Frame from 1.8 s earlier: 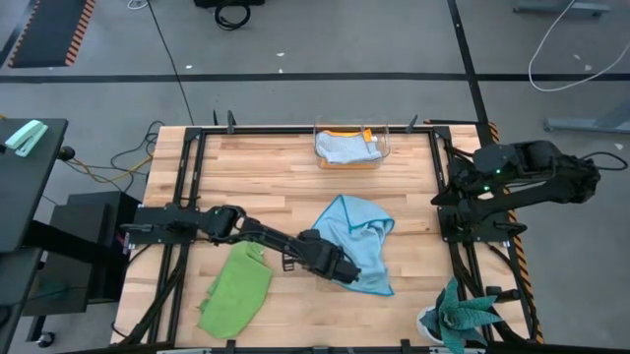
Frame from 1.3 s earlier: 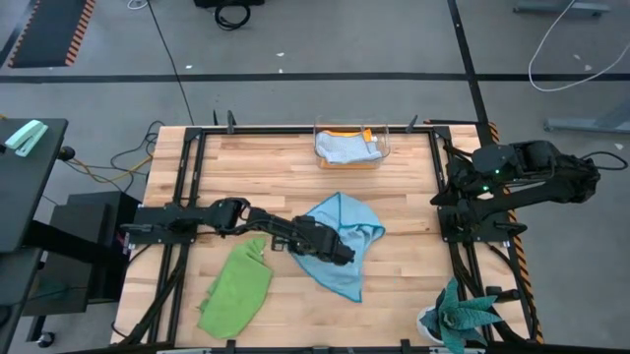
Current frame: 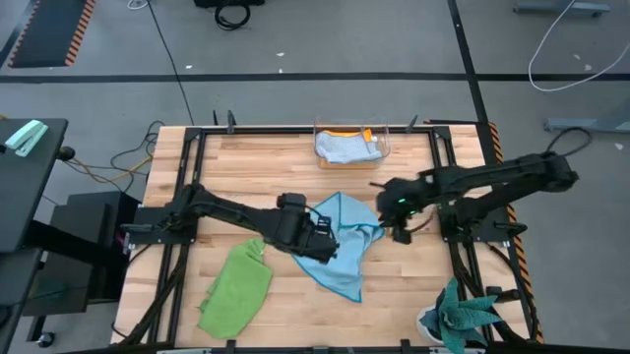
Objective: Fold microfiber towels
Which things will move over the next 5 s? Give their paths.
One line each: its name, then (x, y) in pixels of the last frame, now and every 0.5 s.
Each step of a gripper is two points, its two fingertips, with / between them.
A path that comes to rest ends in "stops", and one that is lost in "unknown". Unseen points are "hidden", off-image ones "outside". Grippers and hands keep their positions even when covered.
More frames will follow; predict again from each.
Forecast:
robot's right gripper: (380, 227)/(379, 221) (355, 224)/(356, 218) (352, 227)/(352, 222) (352, 235)/(352, 230) (351, 222)/(351, 220) (352, 214)/(352, 214) (351, 204)/(351, 204) (363, 184)/(363, 184) (371, 186)/(371, 186) (381, 184)/(381, 184) (378, 193)/(378, 192)

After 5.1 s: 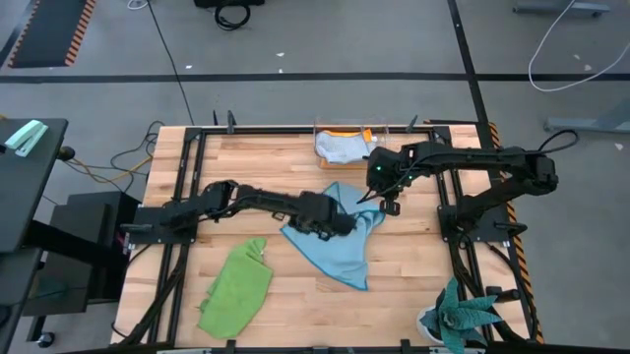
light blue microfiber towel: (338, 235) (338, 235) (338, 235) (338, 235) (337, 235) (337, 234) (337, 231) (337, 228) (338, 227) (344, 227) (362, 218)
robot's left gripper: (296, 222)/(296, 222) (293, 239)/(295, 240) (295, 236)/(296, 236) (296, 234)/(297, 234) (296, 233)/(297, 234) (296, 232)/(298, 232) (297, 232)/(298, 232) (297, 231)/(298, 231) (298, 226)/(300, 226) (300, 217)/(301, 217) (315, 209)/(315, 210)
robot's right gripper: (377, 195)/(378, 193) (381, 213)/(381, 208) (377, 213)/(378, 207) (378, 214)/(378, 209) (378, 210)/(379, 205) (376, 217)/(377, 212) (374, 203)/(375, 198) (369, 198)/(370, 194) (369, 197)/(369, 197) (382, 187)/(382, 187) (392, 178)/(392, 178)

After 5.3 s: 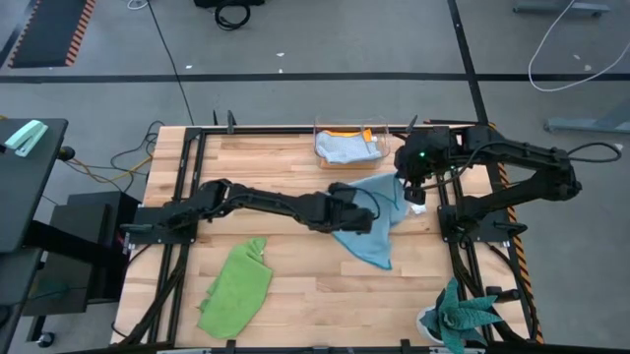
light blue microfiber towel: (366, 217) (365, 217) (364, 217) (363, 217) (361, 217) (361, 217) (360, 217) (359, 217) (355, 219) (352, 221) (350, 222)
robot's left gripper: (349, 202)/(351, 203) (379, 201)/(384, 204) (380, 197)/(388, 201) (375, 192)/(383, 195) (372, 196)/(380, 198) (367, 192)/(375, 194) (371, 196)/(372, 197) (357, 187)/(357, 187) stops
robot's right gripper: (396, 175)/(396, 175) (388, 178)/(388, 178) (383, 176)/(383, 176) (380, 177)/(380, 177) (374, 178)/(374, 178) (373, 173)/(373, 173) (377, 173)/(377, 173) (381, 175)/(381, 175) (377, 185)/(377, 184) (371, 198)/(370, 192) (364, 198)/(363, 188)

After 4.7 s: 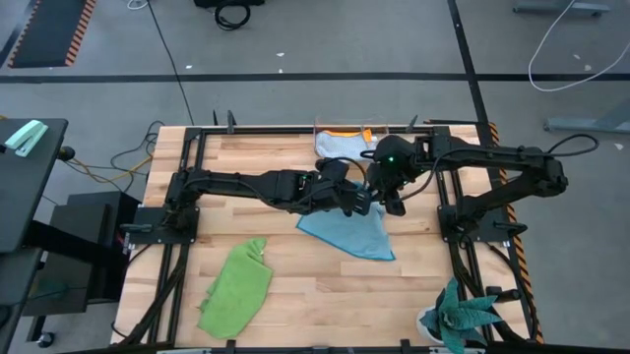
light blue microfiber towel: (350, 222) (350, 223) (350, 225) (349, 228) (349, 230) (349, 231) (350, 232) (351, 233) (350, 234) stops
robot's left gripper: (357, 184)/(357, 184) (358, 185)/(358, 186) (357, 189)/(357, 189) (356, 198)/(356, 198) (352, 204)/(352, 204) (346, 207)/(346, 207) (343, 207)/(343, 208) stops
robot's right gripper: (368, 202)/(367, 193) (365, 194)/(364, 184) (362, 195)/(361, 185) (360, 203)/(358, 196) (364, 202)/(363, 201) (372, 203)/(372, 202) (380, 208)/(379, 207) (390, 217)/(389, 215) (385, 227)/(384, 223) (385, 233)/(382, 226) (385, 241)/(381, 231)

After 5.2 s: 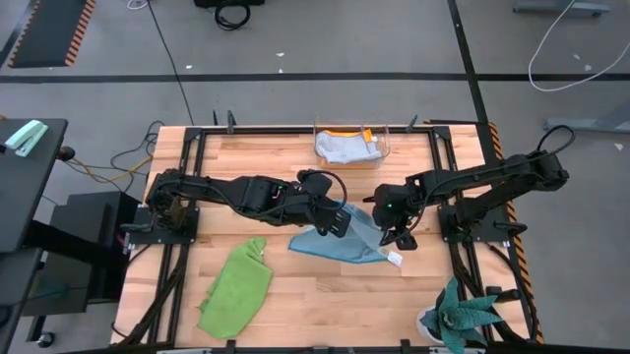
light blue microfiber towel: (344, 235) (343, 235) (345, 232) (349, 210) (355, 174) (359, 149) (348, 169) (342, 168) (343, 181) (344, 196) (340, 213)
robot's left gripper: (340, 204)/(340, 204) (340, 204)/(340, 204) (337, 204)/(337, 204) (331, 188)/(331, 188) (317, 154)/(317, 154) (311, 135)/(311, 135) (291, 153)/(291, 154) (287, 148)/(287, 148) (287, 150)/(287, 150) (287, 196)/(287, 196) (286, 250)/(286, 250)
robot's right gripper: (385, 242)/(382, 233) (381, 239)/(380, 234) (389, 229)/(389, 229) (409, 186)/(409, 186) (413, 139)/(413, 139) (417, 119)/(417, 119) (407, 134)/(407, 134) (402, 127)/(402, 127) (402, 138)/(402, 138) (402, 196)/(402, 196) (405, 233)/(405, 233)

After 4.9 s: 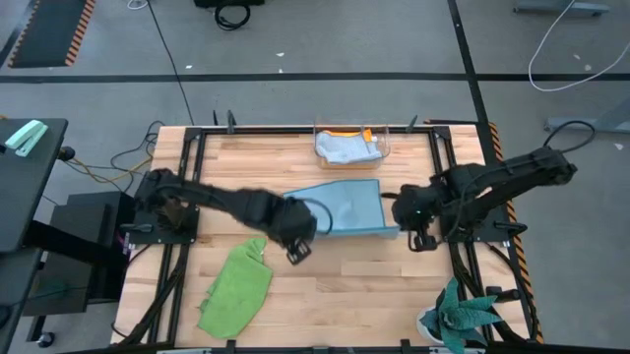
light blue microfiber towel: (340, 210) (341, 221) (341, 227) (339, 226) (337, 224) (335, 222) stops
robot's left gripper: (287, 240)/(288, 240) (286, 266)/(286, 266) (281, 246)/(281, 247) (283, 219)/(283, 219) (283, 213)/(283, 213) (282, 207)/(286, 211) (291, 233)/(297, 239) (300, 251)/(301, 252) (302, 254)/(304, 255) (299, 250)/(300, 251) (295, 249)/(296, 249)
robot's right gripper: (404, 230)/(404, 230) (410, 242)/(410, 242) (396, 227)/(396, 227) (389, 202)/(389, 202) (384, 195)/(384, 195) (387, 191)/(388, 186) (392, 206)/(392, 201) (387, 218)/(387, 218) (383, 226)/(382, 226) (376, 230)/(376, 230) (382, 237)/(382, 237)

